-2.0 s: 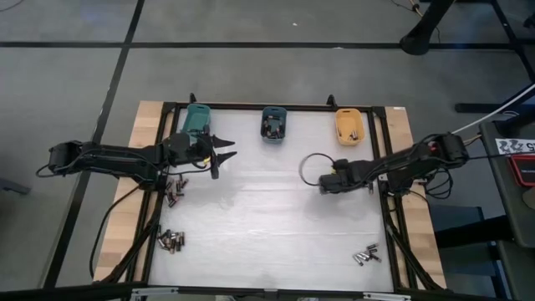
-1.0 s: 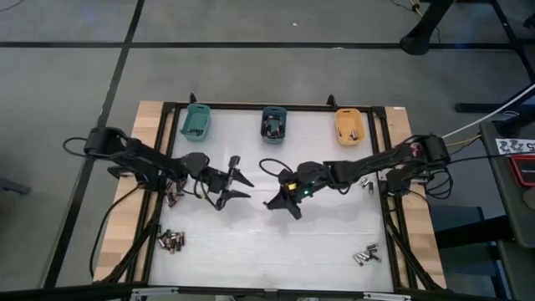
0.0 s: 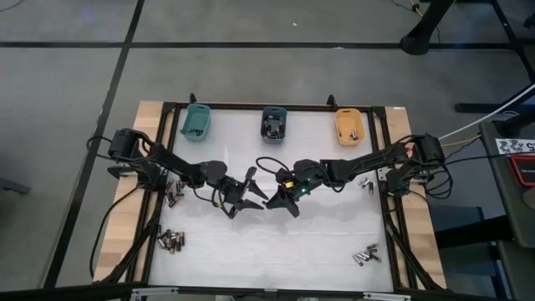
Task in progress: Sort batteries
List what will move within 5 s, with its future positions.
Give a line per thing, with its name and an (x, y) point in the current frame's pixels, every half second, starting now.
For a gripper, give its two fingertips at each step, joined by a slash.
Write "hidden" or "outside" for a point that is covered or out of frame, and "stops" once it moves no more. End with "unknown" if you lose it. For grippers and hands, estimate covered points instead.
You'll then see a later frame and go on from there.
robot's left gripper: (268, 200)/(265, 208) (268, 201)/(265, 207) (266, 204)/(266, 205) (266, 201)/(266, 202) (236, 144)/(237, 145) (200, 120)/(202, 121) (193, 119)/(198, 120) (210, 115)/(216, 118) (246, 149)/(247, 156) (247, 154)/(247, 161) (247, 154)/(247, 162)
robot's right gripper: (267, 207)/(267, 206) (267, 206)/(266, 205) (266, 204)/(266, 203) (265, 195)/(265, 189) (264, 171)/(265, 163) (266, 167)/(268, 158) (271, 171)/(273, 161) (276, 173)/(277, 164) (317, 182)/(324, 175) (356, 186)/(367, 183) (353, 179)/(364, 179)

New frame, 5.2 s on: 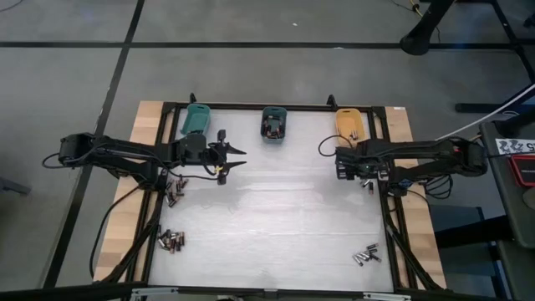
silver and black battery: (362, 181) (362, 181) (362, 181) (362, 181) (362, 181) (362, 181) (362, 181) hidden hidden hidden (362, 170)
robot's left gripper: (247, 154)/(247, 161) (246, 150)/(247, 157) (233, 110)/(236, 116) (228, 110)/(230, 113) (225, 107)/(227, 111) (227, 112)/(229, 115) (227, 112)/(228, 114) (227, 113)/(229, 116) (227, 113)/(229, 116) (229, 115)/(230, 118) (232, 119)/(233, 122)
robot's right gripper: (352, 178)/(363, 177) (351, 175)/(361, 175) (343, 163)/(354, 163) (342, 169)/(353, 170) (345, 173)/(356, 176) (353, 176)/(364, 179) (352, 180)/(363, 183) (353, 178)/(362, 182) (351, 174)/(356, 177) (335, 161)/(340, 159) (358, 170)/(360, 166)

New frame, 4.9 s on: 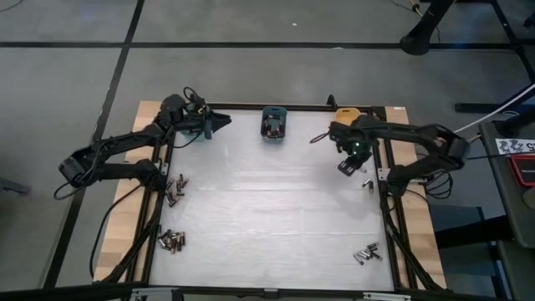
silver and black battery: (362, 170) (362, 171) (363, 173) (348, 162) (339, 131) hidden hidden hidden hidden (339, 129) (339, 129)
robot's right gripper: (356, 169)/(359, 165) (359, 172)/(360, 168) (357, 175)/(358, 173) (335, 162)/(335, 162) (343, 115)/(343, 115) (343, 124)/(346, 122) (344, 124)/(346, 122) (340, 151)/(342, 148) (360, 183)/(363, 172) (363, 187)/(364, 177) (366, 192)/(367, 182)

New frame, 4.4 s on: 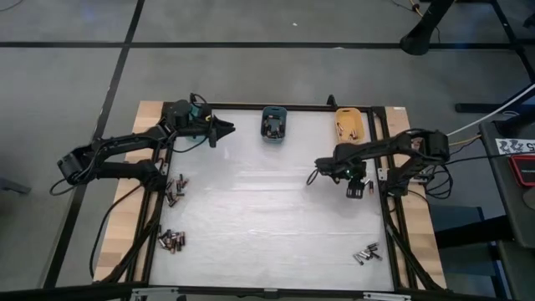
silver and black battery: (366, 184) hidden hidden hidden hidden hidden hidden hidden (363, 178) (361, 177) (356, 180)
robot's right gripper: (361, 186)/(362, 176) (364, 192)/(364, 182) (366, 189)/(367, 179) (365, 193)/(367, 183) (365, 196)/(368, 180) (366, 197)/(371, 180) (375, 194)/(379, 176) (369, 192)/(373, 175) (365, 187)/(366, 170) (359, 189)/(363, 173) (352, 188)/(354, 178)

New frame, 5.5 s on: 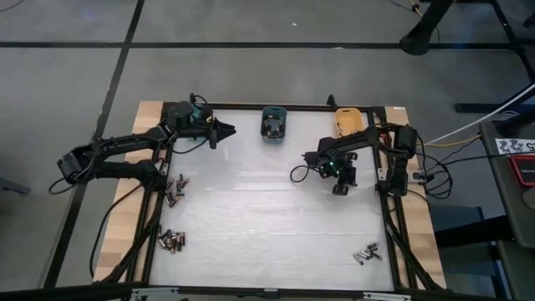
silver and black battery: (353, 183) (344, 184) hidden hidden (351, 128) hidden hidden (352, 123) stops
robot's right gripper: (351, 187)/(351, 186) (338, 179)/(338, 179) (339, 128)/(339, 127) (340, 123)/(342, 121) (340, 130)/(346, 127) (340, 153)/(345, 147) (367, 189)/(373, 172) (373, 199)/(376, 181) (378, 202)/(380, 184) (379, 199)/(380, 189) (351, 192)/(352, 189)

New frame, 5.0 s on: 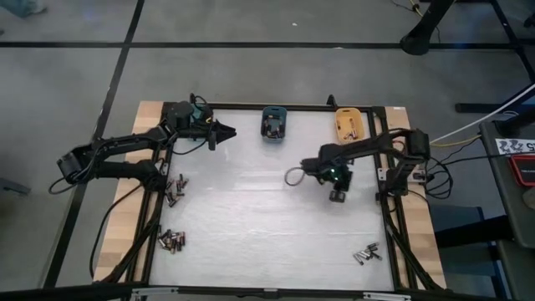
robot's right gripper: (348, 191)/(348, 188) (356, 197)/(359, 186) (373, 214)/(375, 194) (375, 216)/(378, 198) (378, 215)/(378, 197) (379, 212)/(378, 194) (376, 208)/(376, 197) (343, 201)/(342, 189) (285, 156)/(286, 144) (268, 125)/(273, 116) (268, 127)/(275, 116)

